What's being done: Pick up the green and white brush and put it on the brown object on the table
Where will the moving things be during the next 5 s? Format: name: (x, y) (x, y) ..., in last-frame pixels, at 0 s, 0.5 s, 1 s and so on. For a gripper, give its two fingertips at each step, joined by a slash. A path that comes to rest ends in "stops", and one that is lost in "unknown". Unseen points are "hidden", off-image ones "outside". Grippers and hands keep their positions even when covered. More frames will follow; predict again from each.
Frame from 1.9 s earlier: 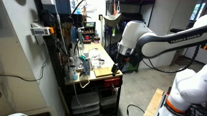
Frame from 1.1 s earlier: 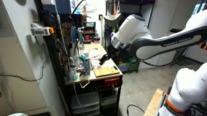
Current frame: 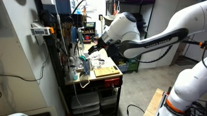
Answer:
gripper: (97, 50)/(89, 54) (93, 45)/(85, 49) (89, 43)/(81, 47) (88, 42)/(80, 45) (85, 44)/(79, 46) (83, 45)/(79, 46) (81, 45)/(79, 46) (81, 45)/(79, 46) (80, 45)/(79, 45) (80, 44)/(79, 44) (82, 44)/(80, 44)

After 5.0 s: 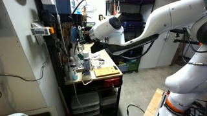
green and white brush: (80, 43) (80, 43) (79, 43) (80, 43) (80, 44) (85, 49) (99, 53) (109, 57) (111, 59) (112, 61) (112, 65)
gripper: (82, 44)/(80, 44) (82, 46)/(81, 46) (81, 44)/(79, 44) (82, 45)/(80, 45) (82, 45)/(80, 46) (85, 50)/(84, 51) (100, 53)/(98, 53) (111, 56)/(110, 57) (112, 57)/(111, 57) (115, 58)/(113, 59) (113, 63)/(112, 63)

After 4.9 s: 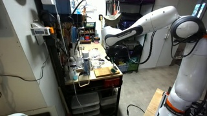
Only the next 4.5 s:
green and white brush: (113, 64) (109, 66) (107, 68) (106, 70) stops
gripper: (114, 63)/(112, 63) (109, 65)/(108, 65) (108, 67)/(107, 67) (108, 69)/(106, 69) (108, 69)/(106, 69) (109, 66)/(103, 66) (113, 59)/(106, 60) (123, 54)/(115, 55) (132, 48)/(123, 49) (138, 46)/(128, 47)

